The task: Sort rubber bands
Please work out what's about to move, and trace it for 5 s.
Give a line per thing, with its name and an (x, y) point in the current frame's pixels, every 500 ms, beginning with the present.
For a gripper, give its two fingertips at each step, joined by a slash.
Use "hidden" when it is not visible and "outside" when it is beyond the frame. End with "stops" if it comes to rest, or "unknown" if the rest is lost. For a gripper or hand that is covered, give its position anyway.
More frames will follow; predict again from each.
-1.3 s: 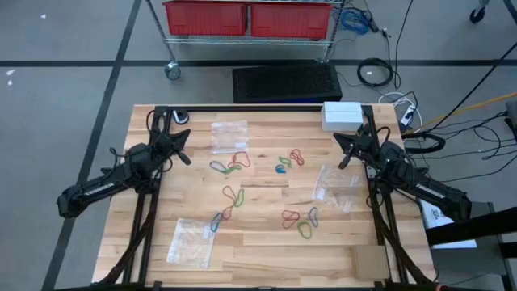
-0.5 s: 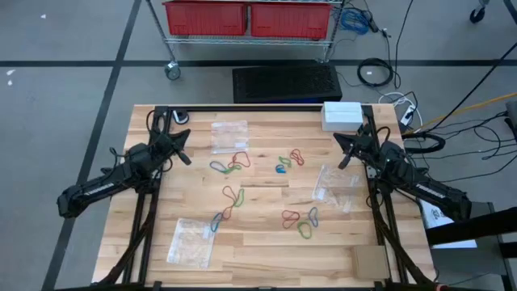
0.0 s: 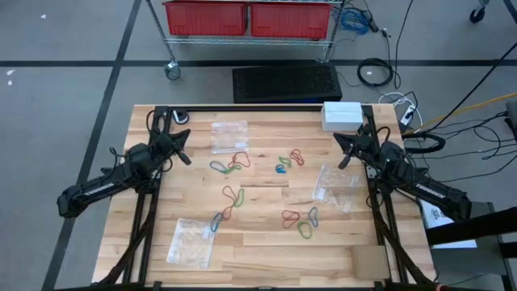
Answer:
robot's left gripper: (192, 131)/(192, 132) (192, 131)/(192, 132) (203, 141)/(203, 141) (213, 144)/(215, 147) (222, 148)/(222, 152) (223, 150)/(223, 154) (223, 150)/(224, 153) (227, 148)/(227, 148) (231, 140)/(231, 140) (234, 140)/(234, 140) (237, 137)/(237, 137)

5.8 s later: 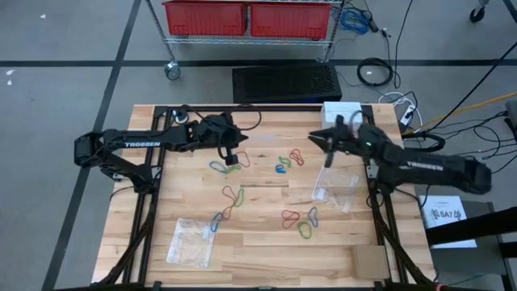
clear plastic zip bag: (254, 139) (255, 139) (254, 140) (255, 140) (255, 142) (250, 148) (244, 154) stops
robot's left gripper: (246, 137)/(246, 137) (247, 138)/(247, 138) (248, 138)/(248, 138) (251, 135)/(251, 135) (256, 126)/(257, 130) (245, 132)/(246, 140) (225, 143)/(226, 151) (231, 142)/(231, 151) (234, 149)/(234, 149) stops
robot's right gripper: (303, 136)/(305, 132) (271, 141)/(272, 132) (264, 140)/(264, 140) (265, 141)/(265, 141) (265, 147)/(265, 147) (264, 147)/(264, 147) (264, 148)/(264, 148) (262, 150)/(262, 150) (264, 152)/(264, 151) (248, 160)/(249, 152) (236, 154)/(236, 147)

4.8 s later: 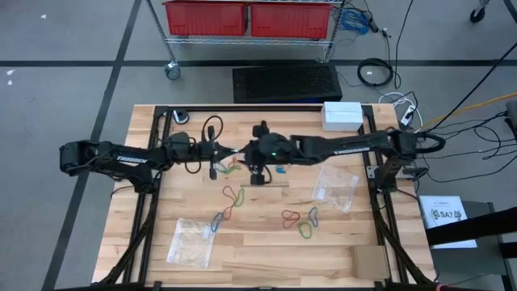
robot's right gripper: (237, 158)/(238, 151) (237, 152)/(238, 146) (244, 150)/(244, 150) (269, 152)/(269, 152) (277, 152)/(278, 148) (258, 152)/(258, 152) (254, 150)/(254, 150) stops

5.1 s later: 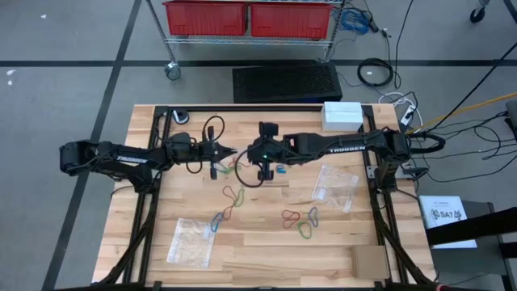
robot's right gripper: (254, 150)/(254, 150) (255, 153)/(255, 153) (250, 150)/(251, 148) (249, 156)/(249, 154) (244, 154)/(244, 152) (246, 156)/(246, 151) (245, 159)/(245, 159) (241, 154)/(241, 154) (240, 154)/(242, 149) (245, 156)/(247, 149) (259, 164)/(262, 152)

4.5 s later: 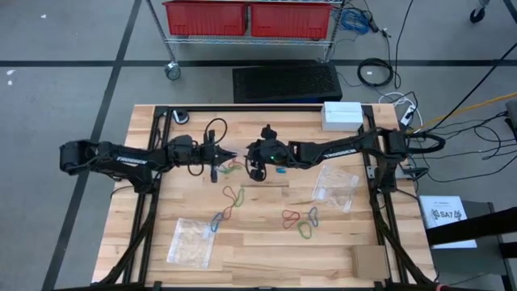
robot's right gripper: (245, 156)/(247, 149) (259, 164)/(262, 152) (291, 162)/(296, 153) (294, 162)/(300, 154) (297, 160)/(298, 160) (275, 162)/(275, 162) (259, 155)/(259, 155) (253, 153)/(253, 153) (252, 157)/(252, 155) (256, 153)/(258, 142) (278, 167)/(280, 156)

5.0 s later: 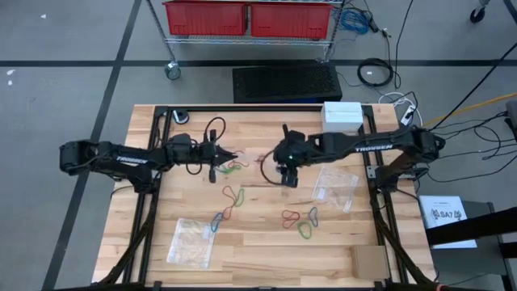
robot's right gripper: (277, 167)/(279, 157) (271, 160)/(271, 159) (269, 162)/(269, 161) (290, 198)/(290, 188) (292, 220)/(292, 207) (293, 218)/(293, 214) (286, 206)/(286, 206) (263, 163)/(263, 163) (260, 147)/(260, 147) (258, 156)/(258, 156) (258, 154)/(258, 154)

